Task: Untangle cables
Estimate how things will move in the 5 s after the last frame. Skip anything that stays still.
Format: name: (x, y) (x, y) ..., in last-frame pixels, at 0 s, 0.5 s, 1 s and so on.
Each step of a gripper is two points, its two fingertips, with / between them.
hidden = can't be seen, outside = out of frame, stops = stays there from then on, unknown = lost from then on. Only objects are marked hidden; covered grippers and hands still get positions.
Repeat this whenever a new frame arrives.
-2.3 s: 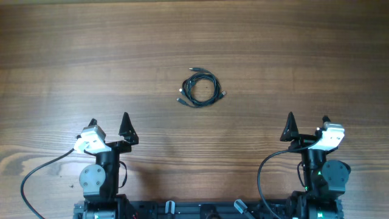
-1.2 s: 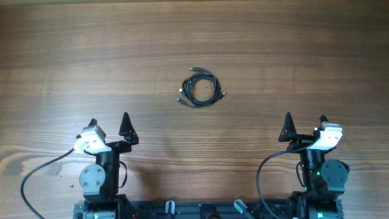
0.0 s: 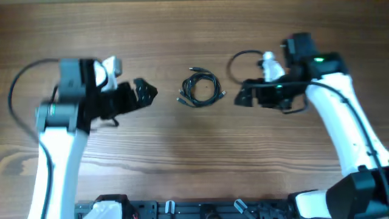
long black cable: (202, 89) (202, 90) (203, 89) (206, 88) (208, 87) (209, 63) (205, 55) (195, 69) (192, 73) stops
short black USB cable: (201, 89) (201, 90) (202, 90) (204, 89) (207, 88) (208, 63) (203, 55) (194, 69) (191, 73) stops
thin black cable: (201, 89) (202, 90) (203, 89) (205, 88) (207, 87) (208, 64) (204, 57) (194, 70) (191, 74) stops
robot's left gripper: (129, 102)/(155, 92) (133, 95)/(161, 85) (133, 99)/(161, 88) (133, 99)/(161, 89) (133, 99)/(161, 89) (133, 99)/(161, 89) (136, 88)/(158, 81) (170, 71)/(189, 71) (170, 78)/(186, 77) (168, 77)/(185, 76) (180, 74)/(181, 74)
robot's right gripper: (236, 102)/(262, 104) (186, 85)/(210, 70) (194, 87)/(213, 82) (207, 81)/(225, 78) (215, 76)/(233, 74) (224, 82)/(225, 82) (229, 44)/(229, 44) (207, 56)/(207, 56) (204, 58)/(204, 58) stops

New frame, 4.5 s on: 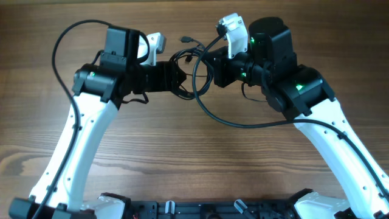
long black cable: (191, 72) (191, 71) (174, 71) (153, 71) (152, 71) (152, 71) (152, 70) (194, 82) (206, 95) (181, 103) (168, 111)
short black USB cable: (190, 72) (190, 71) (173, 70) (152, 70) (151, 70) (151, 70) (152, 69) (201, 76) (211, 91) (176, 105) (158, 115)
thin black cable: (191, 74) (191, 73) (173, 73) (152, 73) (151, 73) (151, 73) (151, 73) (199, 82) (207, 92) (171, 101) (158, 114)
robot's left gripper: (168, 77)/(185, 76) (180, 74)/(181, 74) (167, 78)/(167, 78) (147, 73)/(147, 73) (146, 73)/(147, 73) (148, 72)/(148, 72) (148, 71)/(148, 71) (154, 75)/(154, 75) (149, 74)/(149, 73) (145, 76)/(152, 75) (120, 77)/(139, 70)
robot's right gripper: (203, 57)/(203, 57) (203, 59)/(204, 59) (203, 63)/(235, 53) (197, 84)/(207, 77) (179, 78)/(194, 72) (167, 81)/(179, 75) (161, 78)/(171, 74) (200, 75)/(200, 74) (254, 59)/(255, 59) (207, 75)/(231, 71) (176, 119)/(191, 97)

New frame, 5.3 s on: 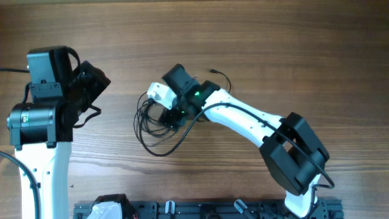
long black cable: (170, 111) (170, 112) (177, 108) (185, 91) (183, 78) (194, 82) (178, 89) (146, 93) (169, 97) (174, 100) (172, 104)
short black USB cable: (157, 119) (157, 120) (165, 107) (174, 80) (173, 69) (185, 76) (167, 87) (133, 96) (156, 92) (162, 95) (161, 99)
thin black cable: (154, 119) (155, 120) (161, 116) (165, 99) (163, 84) (175, 88) (163, 95) (139, 103) (153, 96) (157, 99) (156, 105)
robot's left gripper: (88, 87)/(102, 73) (92, 90)/(105, 75) (97, 94)/(108, 82) (118, 90)/(126, 84) (140, 89)/(158, 82) (160, 82)/(177, 78) (174, 93)/(174, 93) (108, 108)/(108, 108) (148, 83)/(149, 83) (115, 86)/(139, 81) (97, 98)/(124, 85)
robot's right gripper: (162, 123)/(171, 102) (157, 127)/(164, 110) (166, 106)/(166, 106) (166, 49)/(167, 48) (177, 22)/(178, 22) (178, 23)/(178, 23) (187, 22)/(188, 22) (288, 11)/(295, 10) (195, 68)/(224, 34) (186, 73)/(212, 39) (174, 101)/(189, 78)

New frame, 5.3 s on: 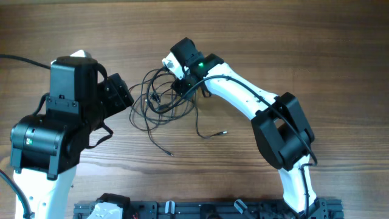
long black cable: (170, 106) (170, 106) (170, 106) (189, 70) (214, 65) (225, 71) (235, 73) (251, 73) (270, 81) (288, 88) (298, 94)
short black USB cable: (160, 102) (160, 102) (160, 102) (177, 91) (192, 92) (200, 94) (201, 94) (192, 91) (179, 88) (165, 87) (148, 97)
thin black cable: (155, 108) (155, 108) (154, 108) (168, 84) (189, 81) (203, 89) (207, 91) (195, 88) (175, 96) (150, 102) (109, 106)
robot's left gripper: (98, 98)/(125, 86) (99, 99)/(125, 87) (99, 99)/(125, 87) (98, 100)/(127, 86) (110, 104)/(135, 94) (155, 95)/(179, 96) (204, 70)/(224, 82) (147, 68)/(165, 67) (113, 81)/(126, 78) (101, 86)/(114, 81) (51, 116)/(60, 107)
robot's right gripper: (178, 89)/(189, 76) (177, 90)/(185, 82) (186, 94)/(186, 93) (204, 26)/(204, 26) (261, 35)/(262, 35) (271, 43)/(271, 42) (268, 47)/(269, 47) (365, 47)/(366, 47) outside outside outside

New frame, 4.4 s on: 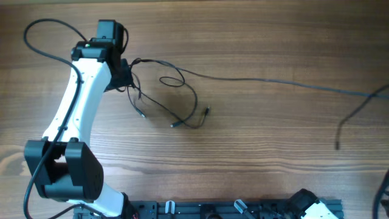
long black cable: (286, 87) (296, 93) (251, 102) (205, 113) (212, 117) (217, 113) (218, 112) (219, 112) (224, 59) hidden hidden
short black USB cable: (169, 85) (151, 95) (157, 96) (165, 96) (155, 97) (154, 97) (157, 97) stops
thin black cable: (158, 102) (117, 106) (119, 107) (131, 108) (120, 103) (111, 101) (113, 99) stops
robot's left gripper: (107, 85)/(120, 81) (61, 109)/(71, 101) (43, 123)/(48, 112) (151, 92)/(165, 93) (72, 110)/(95, 99) (110, 105)/(129, 93) (113, 100)/(132, 89) (113, 101)/(132, 89) stops
robot's right gripper: outside outside outside (191, 66)/(208, 46) (204, 119)/(225, 92) (182, 101)/(203, 84) (178, 87)/(203, 85) (188, 91)/(194, 91) (223, 28)/(223, 28) outside outside

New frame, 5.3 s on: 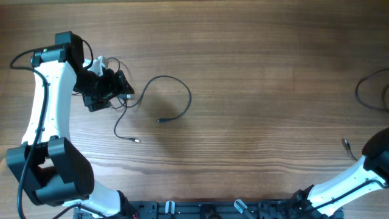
short black USB cable: (157, 97) (157, 97) (157, 97) (157, 97) (157, 97) (157, 97) (154, 92) (150, 87) (150, 73) (160, 57) (191, 55)
thin black cable: (113, 96) (113, 96) (113, 96) (113, 96) (111, 95) (111, 95) (110, 96) (109, 97) (134, 91) (172, 88) (185, 113)
robot's left gripper: (113, 104)/(134, 92) (113, 103)/(133, 91) (113, 106)/(133, 95) (122, 99)/(141, 92) (82, 92)/(116, 92) (94, 114)/(124, 112) (103, 111)/(130, 108) (107, 111)/(132, 106) (105, 111)/(131, 107) (103, 112)/(130, 107) (115, 102)/(137, 102)
robot's right gripper: outside (309, 46)/(330, 58) (216, 91)/(233, 75) (166, 117)/(175, 89) (139, 119)/(147, 94) (118, 123)/(128, 104) (113, 109)/(124, 95) (124, 96)/(124, 96) (165, 24)/(165, 24) (149, 31)/(149, 31) (194, 3)/(194, 2)

